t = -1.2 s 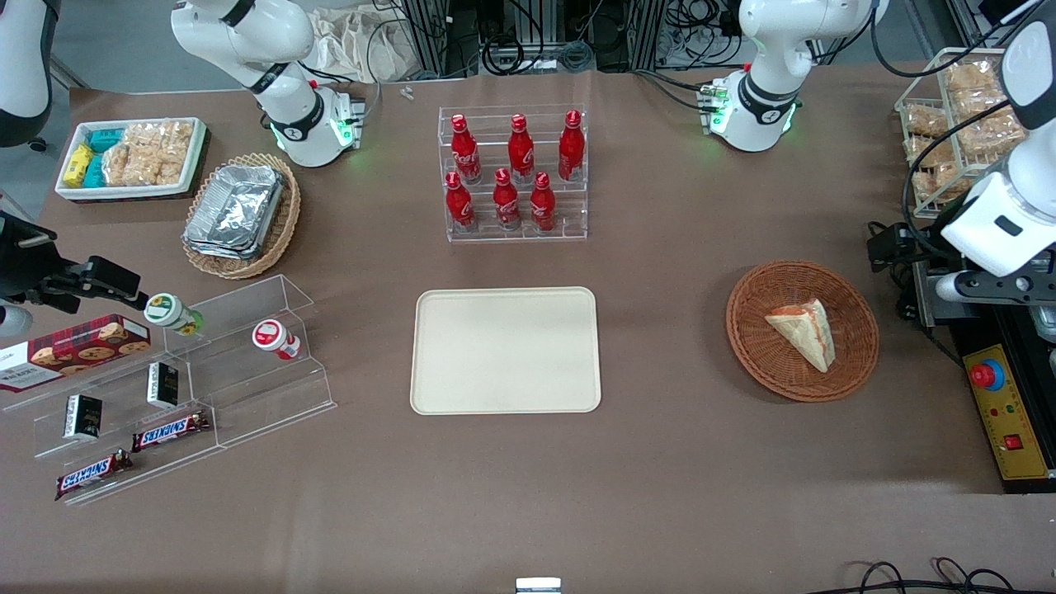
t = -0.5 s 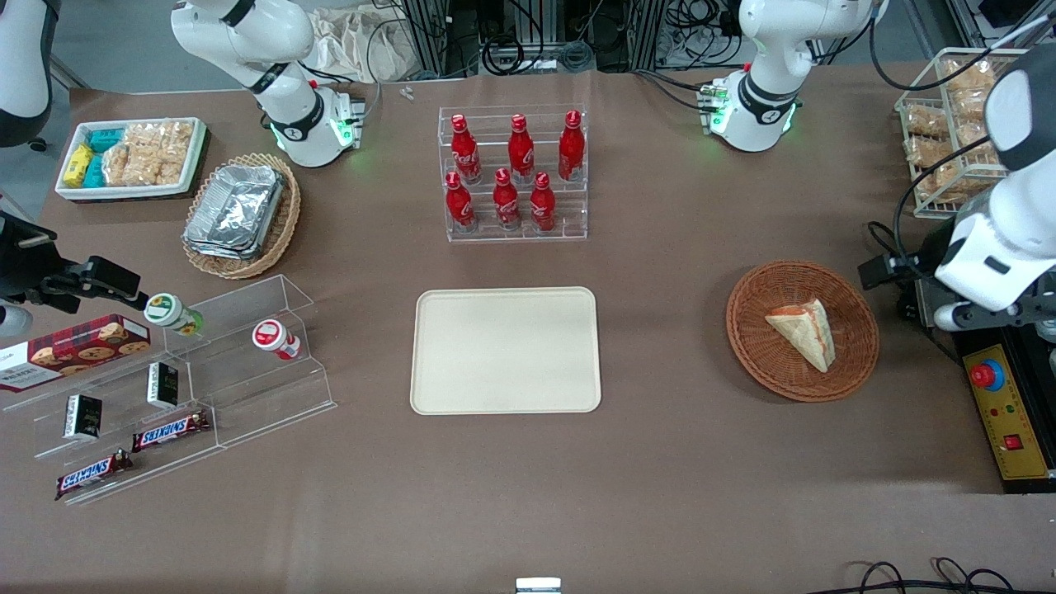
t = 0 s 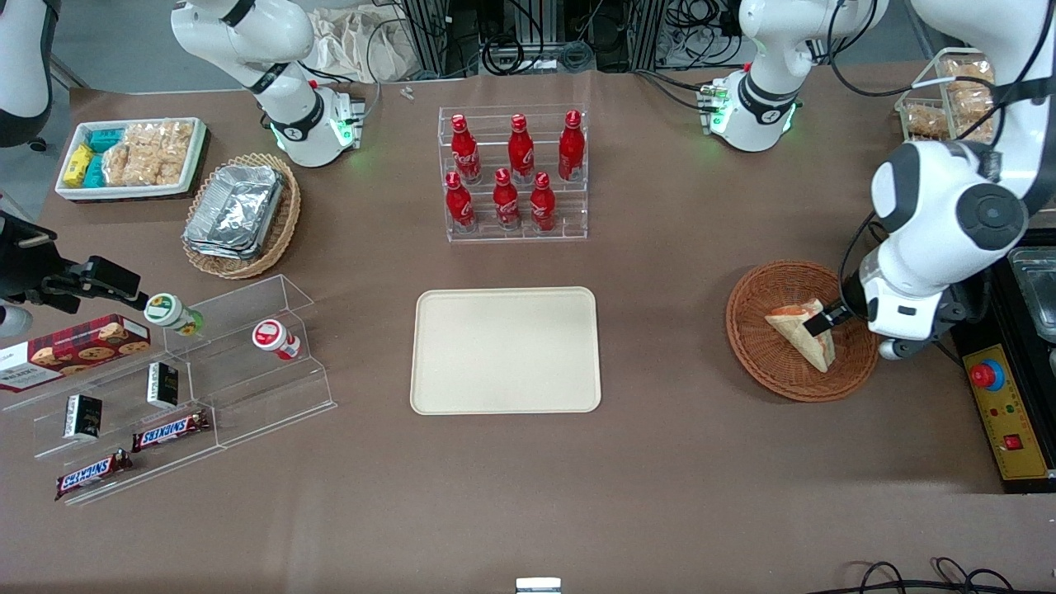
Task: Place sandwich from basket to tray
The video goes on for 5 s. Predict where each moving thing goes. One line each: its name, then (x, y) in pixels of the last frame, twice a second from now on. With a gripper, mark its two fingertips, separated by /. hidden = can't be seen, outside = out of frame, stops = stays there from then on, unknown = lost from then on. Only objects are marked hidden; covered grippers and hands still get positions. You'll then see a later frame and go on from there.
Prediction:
triangular sandwich: (805, 332) (805, 332) (805, 332) (805, 334) (821, 317) (780, 285) hidden hidden (578, 360) (578, 364) hidden
gripper: (811, 331)/(849, 304) (801, 328)/(835, 300) (796, 342)/(825, 316) (797, 341)/(809, 327) (815, 320)/(822, 312) (783, 280)/(795, 274) (635, 285)/(647, 284) (581, 319)/(591, 319) (574, 346)/(583, 347) (569, 354)/(589, 355) (561, 368)/(607, 370)

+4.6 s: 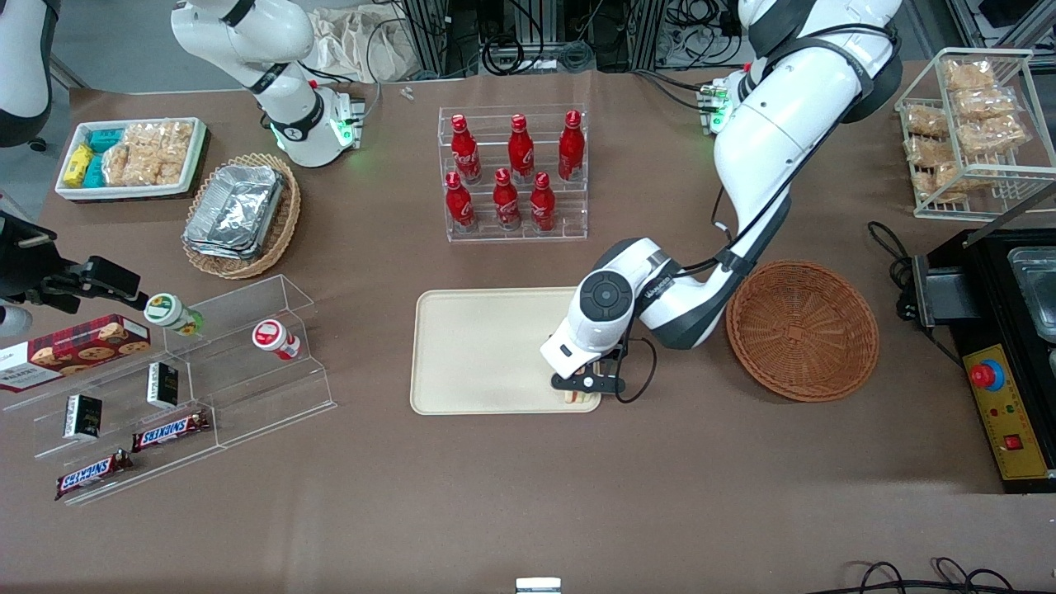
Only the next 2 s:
gripper: (568, 358)/(597, 360) (564, 375)/(611, 377) (702, 392)/(759, 380) (815, 360)/(878, 354) (843, 310)/(907, 310)

